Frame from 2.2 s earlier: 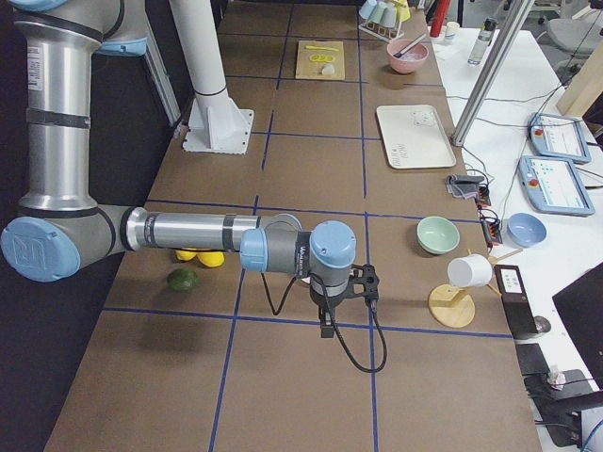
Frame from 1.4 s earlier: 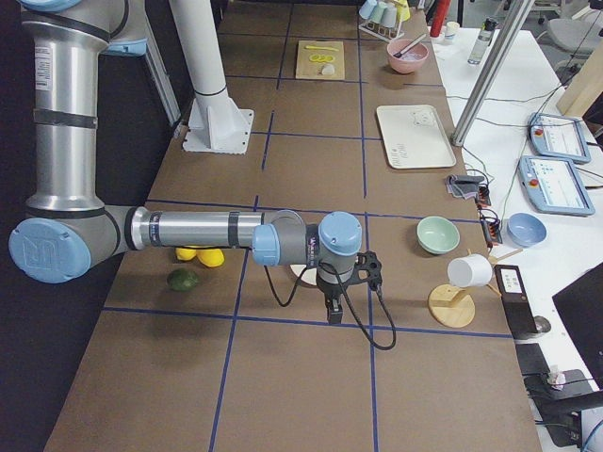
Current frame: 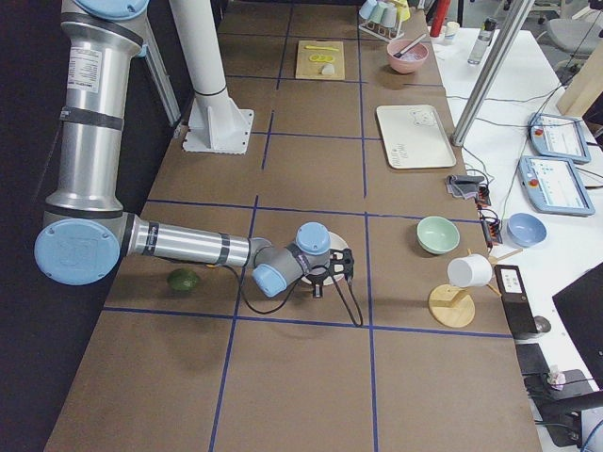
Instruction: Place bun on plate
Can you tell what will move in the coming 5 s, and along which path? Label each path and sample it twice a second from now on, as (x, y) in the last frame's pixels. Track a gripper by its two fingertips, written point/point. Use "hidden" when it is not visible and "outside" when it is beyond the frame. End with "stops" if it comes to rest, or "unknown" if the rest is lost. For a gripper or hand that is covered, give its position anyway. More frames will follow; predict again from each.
round cream plate: (318, 259) (318, 251) (323, 234) (326, 203) (329, 170) (332, 136) (333, 126) stops
robot's left gripper: outside/(328, 6) outside/(328, 6) outside/(328, 6) outside/(328, 6) outside/(328, 6) outside/(327, 6) outside/(327, 7) outside/(327, 7) (332, 0)/(328, 7) outside/(334, 7) outside/(347, 6)
robot's right gripper: (318, 283)/(318, 290) (318, 275)/(318, 277) (331, 240)/(331, 241) (340, 188)/(339, 189) (332, 150)/(331, 151) (324, 139)/(323, 140) (333, 138)/(327, 152) (350, 158)/(348, 175) (352, 222)/(359, 245) (318, 274)/(326, 304) (308, 284)/(313, 316)

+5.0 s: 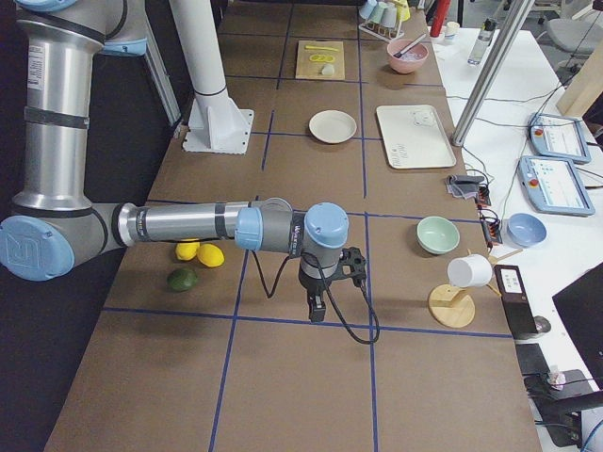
small white bun: (328, 70) (328, 70) (328, 70) (328, 70) (328, 70) (328, 70) (328, 81) (328, 105) (329, 124) stops
robot's left gripper: outside/(347, 6) (348, 22)/(344, 29) (335, 53)/(335, 61) (329, 68)/(330, 76) (328, 72)/(329, 77) (328, 74)/(328, 76) (327, 83)/(328, 85) (323, 116)/(325, 118) (329, 126)/(332, 129) (328, 121)/(334, 130) (331, 91)/(334, 102)

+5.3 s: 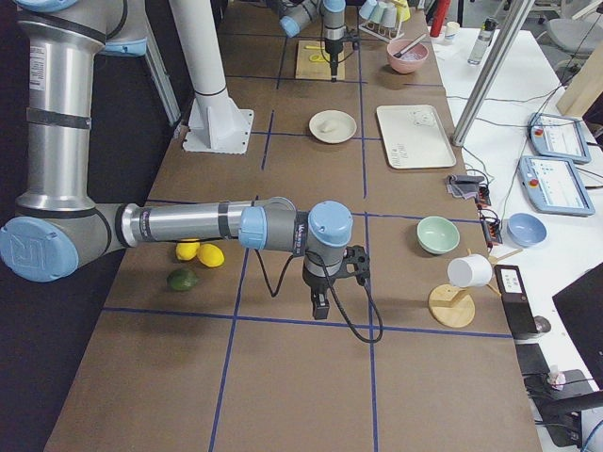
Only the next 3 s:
robot's left gripper: (334, 68)/(333, 79) (342, 28)/(336, 36) (332, 5)/(328, 12) outside/(325, 6) stops

